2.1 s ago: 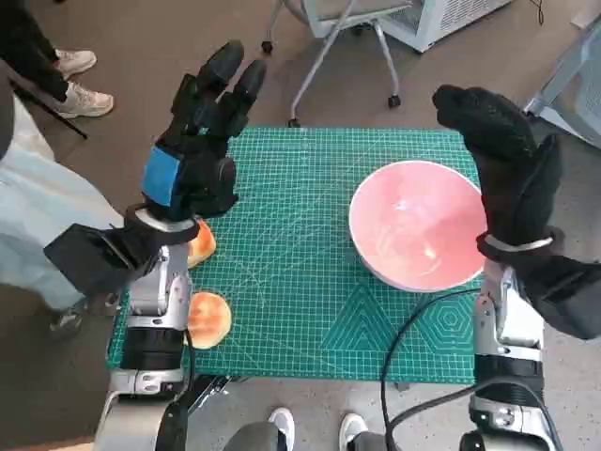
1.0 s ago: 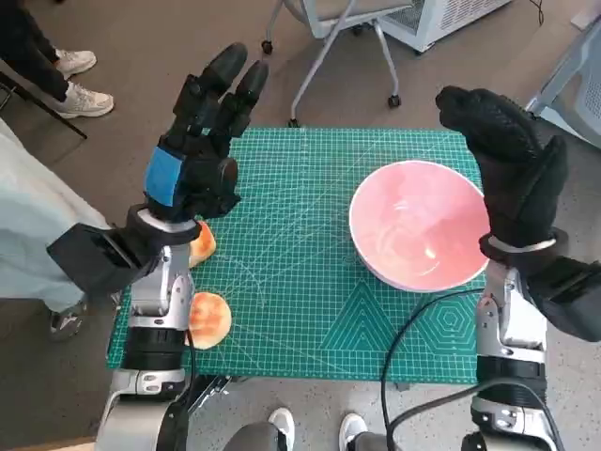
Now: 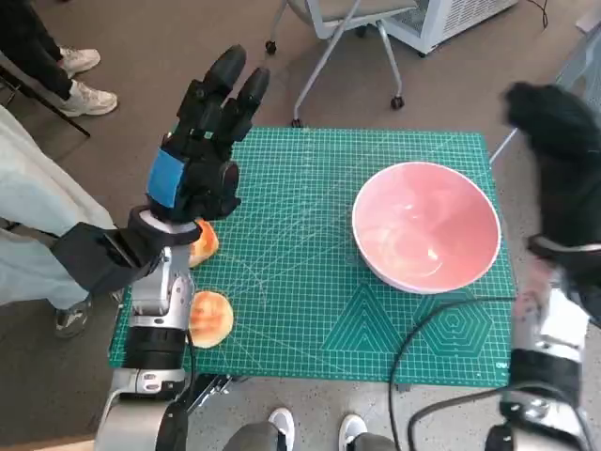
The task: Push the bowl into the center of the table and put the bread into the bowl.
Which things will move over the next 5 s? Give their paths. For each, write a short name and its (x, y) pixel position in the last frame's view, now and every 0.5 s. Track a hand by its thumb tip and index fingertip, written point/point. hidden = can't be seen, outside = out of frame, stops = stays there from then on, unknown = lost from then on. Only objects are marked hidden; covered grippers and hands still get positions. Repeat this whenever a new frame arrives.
pink bowl: (422, 226) (422, 226) (422, 226) (417, 225) (393, 218) (367, 220) (351, 223) (340, 225) stops
hand on the left: (231, 167)/(262, 70) (230, 168)/(259, 70) (227, 169)/(255, 68) (218, 169)/(246, 66) (201, 177)/(227, 71) (181, 184)/(202, 76) (171, 187)/(186, 78) (170, 189)/(182, 83) (175, 191)/(188, 89) (181, 190)/(197, 88) (208, 182)/(226, 75)
hand on the right: (599, 136)/(513, 91) (599, 145)/(551, 118) (595, 159)/(562, 143) (573, 176)/(527, 160) (526, 167)/(481, 154) (497, 156)/(452, 147) (478, 151)/(432, 143) (465, 151)/(419, 144) (465, 145)/(419, 137) (488, 122)/(427, 106) (506, 119)/(416, 91)

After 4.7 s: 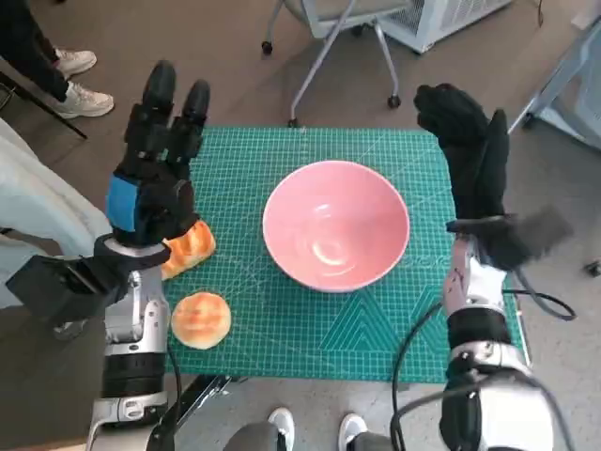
oblong ridged bread loaf: (178, 250) (178, 250) (178, 250) (178, 250) (178, 250) (178, 250) (178, 250) (178, 251) (178, 255) (177, 259) (177, 264)
hand on the left: (185, 187)/(202, 84) (223, 178)/(241, 70) (230, 179)/(240, 54) (176, 194)/(165, 56) (154, 225)/(149, 105) (161, 250)/(180, 154) (166, 261)/(198, 182) (182, 259)/(196, 192) (183, 263)/(198, 201) (183, 266)/(200, 210) (183, 269)/(201, 218)
hand on the right: (500, 112)/(424, 89) (510, 124)/(410, 92) (524, 132)/(412, 92) (532, 136)/(417, 92) (529, 137)/(416, 94) (526, 134)/(414, 94) (528, 129)/(414, 93) (531, 127)/(417, 92) (534, 129)/(418, 92) (536, 130)/(420, 91) (538, 131)/(421, 91)

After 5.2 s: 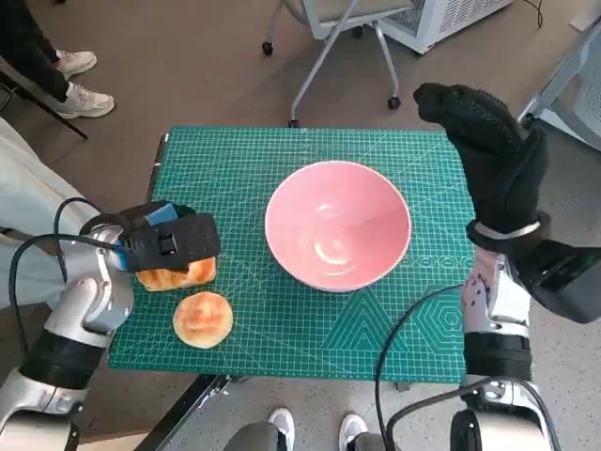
round bread bun: (202, 319) (202, 319) (202, 319) (202, 319) (202, 319) (202, 319) (202, 319) (202, 319) (201, 313) (196, 303) hidden
hand on the left: (184, 270)/(200, 218) (178, 261)/(194, 209) (177, 256)/(196, 199) (168, 265)/(198, 213) (160, 278)/(197, 223) (159, 299)/(190, 218) (169, 307)/(192, 219) (178, 308)/(196, 226) (183, 301)/(195, 227) (185, 292)/(194, 232) (185, 290)/(199, 236)
hand on the right: (538, 130)/(421, 91) (539, 130)/(421, 91) (540, 127)/(422, 89) (542, 133)/(423, 92) (545, 137)/(426, 94) (550, 138)/(430, 94) (549, 136)/(428, 94) (549, 136)/(429, 94) (555, 135)/(431, 93) (561, 133)/(433, 93) (564, 132)/(434, 93)

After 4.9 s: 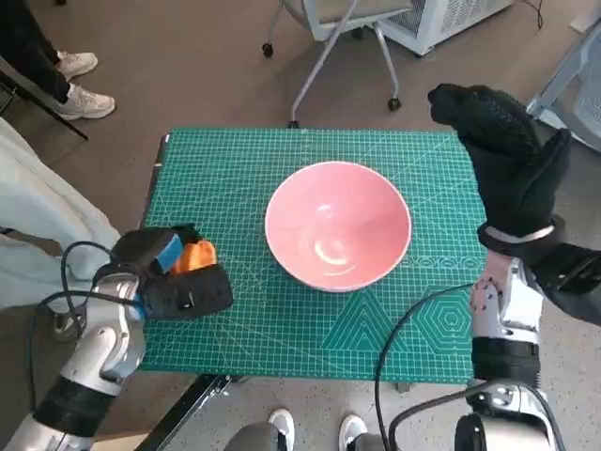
oblong ridged bread loaf: (177, 263) (178, 265) (182, 248) (202, 211) (241, 184) (295, 191) (329, 202) (334, 220) (334, 233) (336, 239) (344, 228)
round bread bun: hidden (206, 312) (212, 328) (215, 335) stops
hand on the left: (185, 289)/(199, 236) (186, 290)/(200, 239) (189, 274)/(202, 220) (204, 238)/(220, 182) (236, 210)/(260, 156) (282, 215)/(320, 165) (308, 222)/(357, 173) (303, 234)/(360, 182) (291, 259)/(349, 182) (209, 301)/(258, 203) (173, 352)/(228, 248)
hand on the right: (564, 132)/(435, 93) (561, 132)/(431, 94) (560, 132)/(431, 94) (559, 132)/(431, 94) (561, 133)/(433, 94) (567, 136)/(438, 95) (572, 138)/(442, 96) (574, 140)/(445, 96) (579, 138)/(447, 93) (571, 141)/(441, 96) (549, 141)/(424, 102)

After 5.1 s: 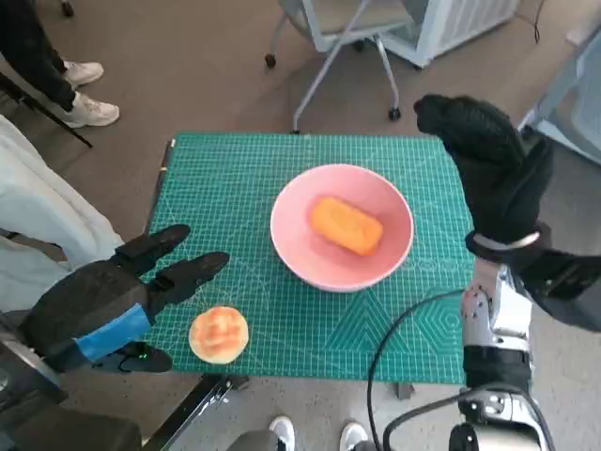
round bread bun: (215, 335) (215, 335) (215, 335) (215, 335) (214, 338) (214, 341) (212, 351) (208, 342) (205, 320) (211, 288) (245, 241)
hand on the left: (169, 363)/(226, 257) (180, 377)/(236, 275) (194, 380)/(246, 286) (202, 381)/(248, 294) (203, 377)/(246, 300) (200, 368)/(245, 315) (195, 366)/(241, 331) (191, 354)/(235, 322) (187, 334)/(230, 300) (190, 301)/(236, 266) (220, 252)/(273, 219)
hand on the right: (545, 141)/(421, 103) (543, 135)/(418, 99) (544, 132)/(417, 96) (549, 131)/(421, 97) (556, 129)/(425, 96) (565, 127)/(432, 93) (568, 128)/(435, 93) (569, 127)/(436, 93) (572, 127)/(438, 93) (579, 128)/(443, 92) (583, 130)/(446, 92)

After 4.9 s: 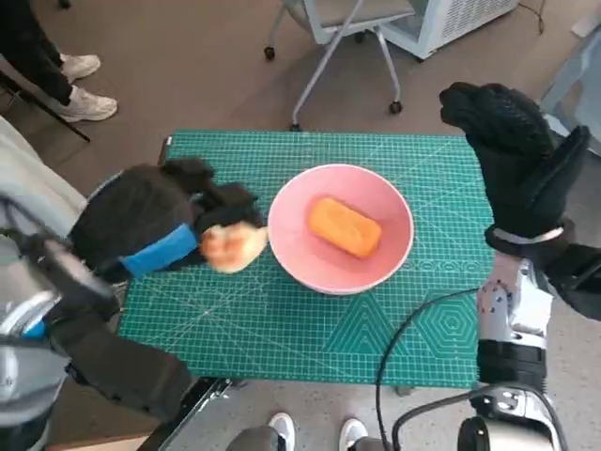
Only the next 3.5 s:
round bread bun: (233, 245) (293, 224) (332, 211) (330, 217) (327, 235) (324, 253) stops
hand on the left: (208, 257)/(260, 222) (268, 230)/(324, 210) (306, 216)/(363, 199) (304, 218)/(366, 189) (296, 183)/(336, 112) (287, 148)/(305, 34) (264, 140)/(275, 26) (260, 140)/(273, 28)
hand on the right: (583, 129)/(446, 91) (581, 133)/(446, 96) (584, 139)/(449, 100) (590, 140)/(451, 100) (588, 127)/(449, 88) (587, 114)/(447, 77) (583, 98)/(443, 57) (574, 89)/(439, 50)

